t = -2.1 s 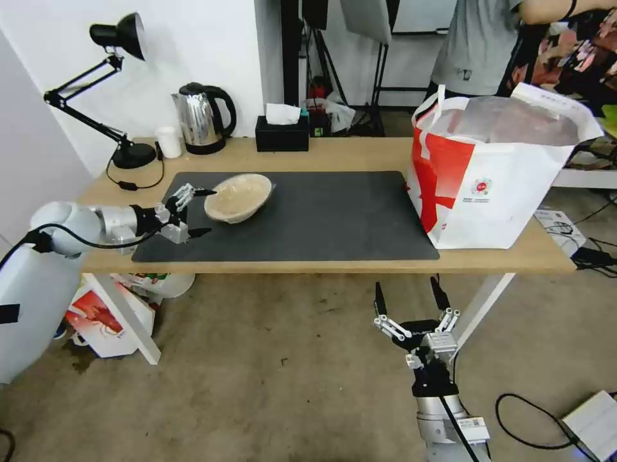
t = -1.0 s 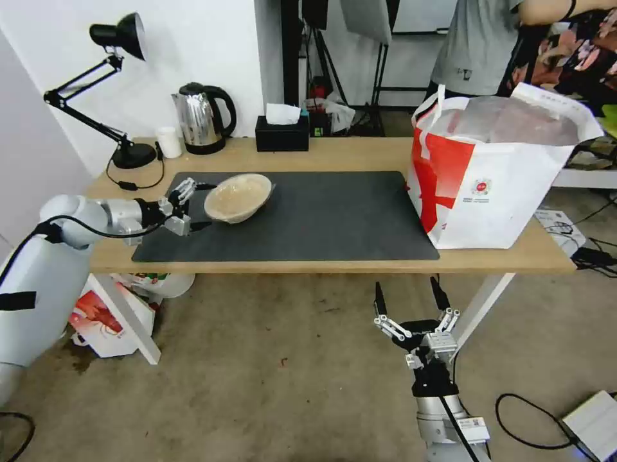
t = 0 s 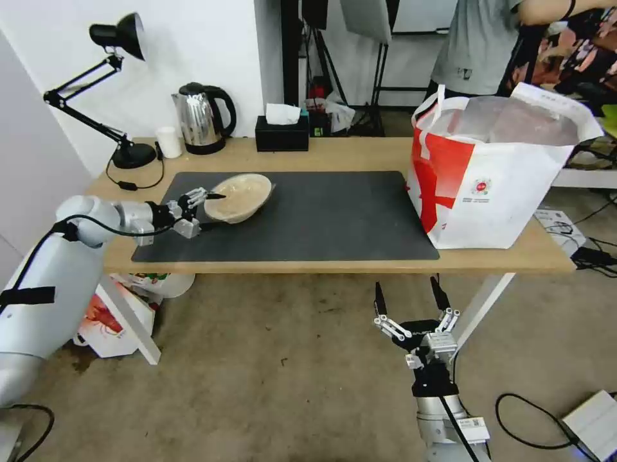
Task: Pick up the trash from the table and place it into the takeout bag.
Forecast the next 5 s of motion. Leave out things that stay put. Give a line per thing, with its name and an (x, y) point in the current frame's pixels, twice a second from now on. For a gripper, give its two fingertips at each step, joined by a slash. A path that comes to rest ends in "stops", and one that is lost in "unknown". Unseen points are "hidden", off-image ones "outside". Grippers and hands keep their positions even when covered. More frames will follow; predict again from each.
beige disposable bowl: (238, 198) (238, 198) (237, 196) (232, 187) (241, 164) (273, 129) (305, 95) (363, 79) (411, 71) (456, 74) (469, 92)
robot's left gripper: (223, 196)/(218, 223) (220, 199)/(214, 228) (218, 207)/(216, 217) (215, 208)/(215, 209) (211, 184)/(211, 185) (230, 145)/(230, 146) (271, 116)/(271, 117) (321, 101)/(321, 101) (370, 92)/(369, 93) (411, 94)/(411, 95) (427, 106)/(426, 106)

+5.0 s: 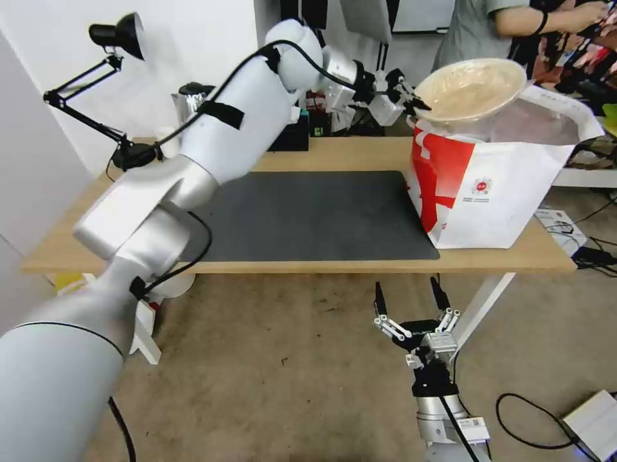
robot's left gripper: (427, 106)/(426, 106) (430, 109)/(429, 109) (431, 91)/(431, 91) (455, 70)/(439, 96) (462, 60)/(430, 110) (443, 11)/(416, 73) outside outside outside/(154, 56) (40, 83)/(127, 114) (63, 157)/(142, 169)

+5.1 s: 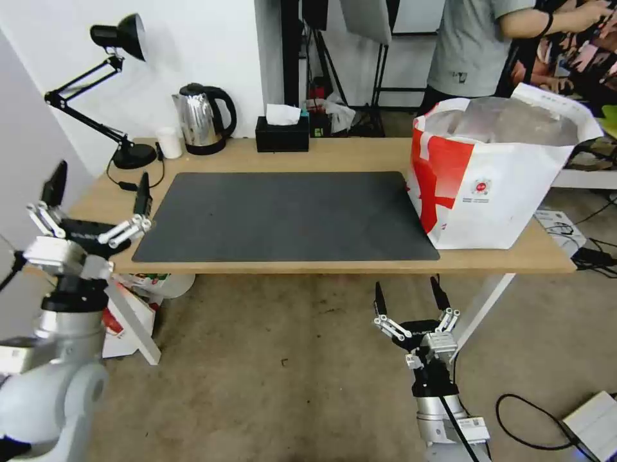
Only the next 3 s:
robot's left gripper: (69, 166)/(146, 177) (105, 207)/(173, 213) (146, 271)/(203, 272) (142, 290)/(199, 289) (150, 285)/(207, 287) (149, 274)/(208, 279) (152, 271)/(210, 277)

